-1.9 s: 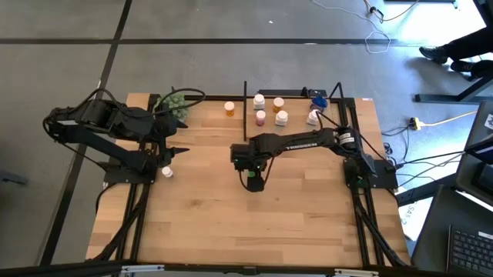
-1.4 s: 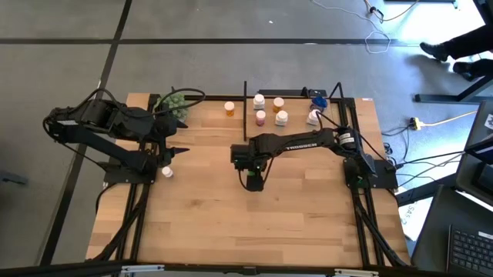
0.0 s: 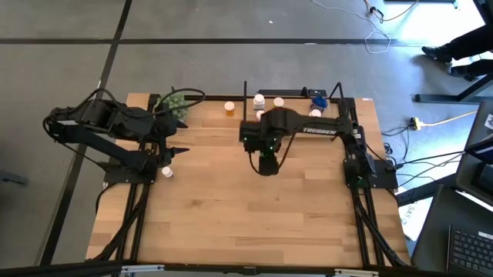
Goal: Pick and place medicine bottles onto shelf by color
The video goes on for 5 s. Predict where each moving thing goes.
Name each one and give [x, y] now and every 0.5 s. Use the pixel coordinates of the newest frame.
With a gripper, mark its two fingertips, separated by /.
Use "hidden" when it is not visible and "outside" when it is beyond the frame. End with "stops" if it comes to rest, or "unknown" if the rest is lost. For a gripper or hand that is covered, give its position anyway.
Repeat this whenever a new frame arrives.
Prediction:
green-capped bottle: hidden [271, 125] [282, 106] [289, 102] [295, 102] [298, 104] stops
robot's left gripper: [189, 127]/[190, 149] [190, 127]/[189, 149] [191, 120]/[193, 141] [192, 100]/[201, 118] [199, 96]/[210, 113] stops
robot's right gripper: [265, 163]/[265, 152] [269, 137]/[272, 126] [280, 109]/[284, 98] [300, 99]/[304, 89] [296, 105]/[300, 96] [295, 108]/[299, 100] [296, 112]/[300, 104] [297, 111]/[301, 102] [297, 111]/[302, 101] [298, 109]/[303, 99] [297, 106]/[302, 95]

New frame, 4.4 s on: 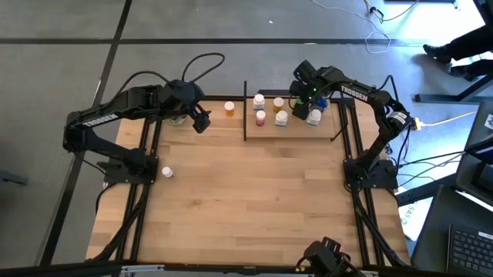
robot's left gripper: [200, 95]/[211, 111] [200, 95]/[211, 111] [199, 95]/[211, 111] [186, 110]/[198, 123] [178, 116]/[193, 125] [199, 101]/[212, 111] [215, 91]/[224, 103] [221, 93]/[225, 107] [229, 98]/[230, 112] [229, 101]/[230, 114] [232, 101]/[233, 114]
robot's right gripper: [297, 110]/[301, 101] [297, 108]/[302, 98] [297, 100]/[303, 89] [285, 107]/[287, 95] [279, 120]/[277, 107] [279, 119]/[277, 106] [279, 119]/[277, 106] [278, 118]/[276, 105] stops

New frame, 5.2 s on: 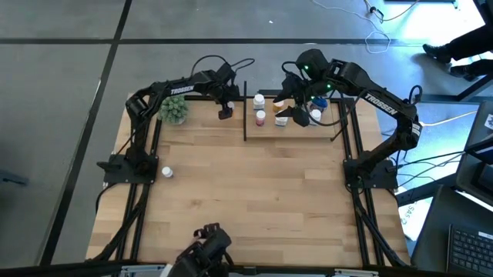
orange bottle with white cap: [230, 109] [230, 109] [230, 109] [230, 109] hidden hidden hidden [223, 118] [229, 138] [241, 134] [252, 129]
robot's left gripper: [231, 100]/[233, 113] [230, 100]/[233, 112] [230, 101]/[233, 111] [229, 105]/[231, 112] [225, 107]/[227, 115] [222, 110]/[225, 117] [220, 112]/[223, 120] [221, 115]/[224, 124] [228, 128]/[229, 138] [242, 127]/[243, 138] [256, 110]/[257, 122]
robot's right gripper: [276, 116]/[274, 103] [276, 116]/[274, 103] [276, 116]/[274, 103] [276, 116]/[274, 103] [276, 116]/[274, 103] [276, 116]/[274, 103] [278, 118]/[276, 105] [283, 119]/[282, 106] [285, 121]/[283, 108] [285, 123]/[283, 111] [290, 119]/[289, 107]

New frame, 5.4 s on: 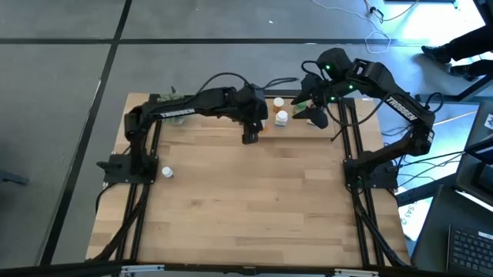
orange bottle with white cap: [262, 126] [263, 137] [264, 148] [264, 153] [265, 158] [264, 161] stops
robot's left gripper: [262, 117]/[262, 128] [263, 127]/[263, 137] [267, 141]/[265, 151] [266, 146]/[264, 155] [266, 151]/[264, 160] [265, 155]/[263, 164] [266, 156]/[265, 165] [266, 156]/[265, 166] [267, 152]/[265, 166] [264, 142]/[264, 157] [247, 133]/[248, 148]
robot's right gripper: [293, 118]/[292, 104] [293, 117]/[291, 104] [293, 117]/[291, 104] [298, 126]/[295, 114] stops

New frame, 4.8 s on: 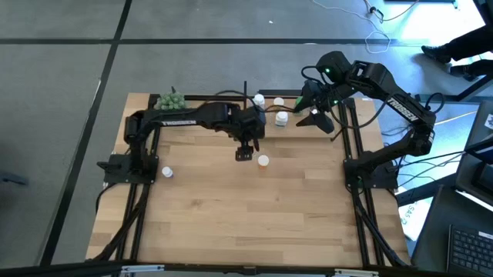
robot's left gripper: [254, 133]/[254, 149] [233, 130]/[237, 145] [219, 126]/[224, 140] [217, 125]/[223, 139] stops
robot's right gripper: [296, 126]/[293, 113] [296, 124]/[293, 111] [295, 124]/[292, 111] [292, 127]/[289, 113] [275, 152]/[270, 139] [270, 162]/[266, 149] [269, 166]/[264, 153] stops

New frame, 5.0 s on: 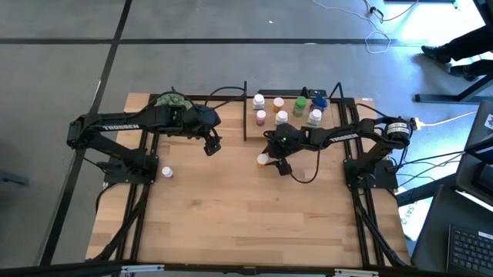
orange bottle with white cap: [262, 162] [256, 162] [251, 162] stops
robot's right gripper: [265, 165]/[262, 154] [264, 162]/[262, 156] [264, 162]/[262, 155] [259, 159]/[258, 148] [253, 154]/[254, 144] [250, 159]/[251, 149] [250, 165]/[249, 154] [248, 162]/[250, 147] [250, 169]/[251, 154] stops

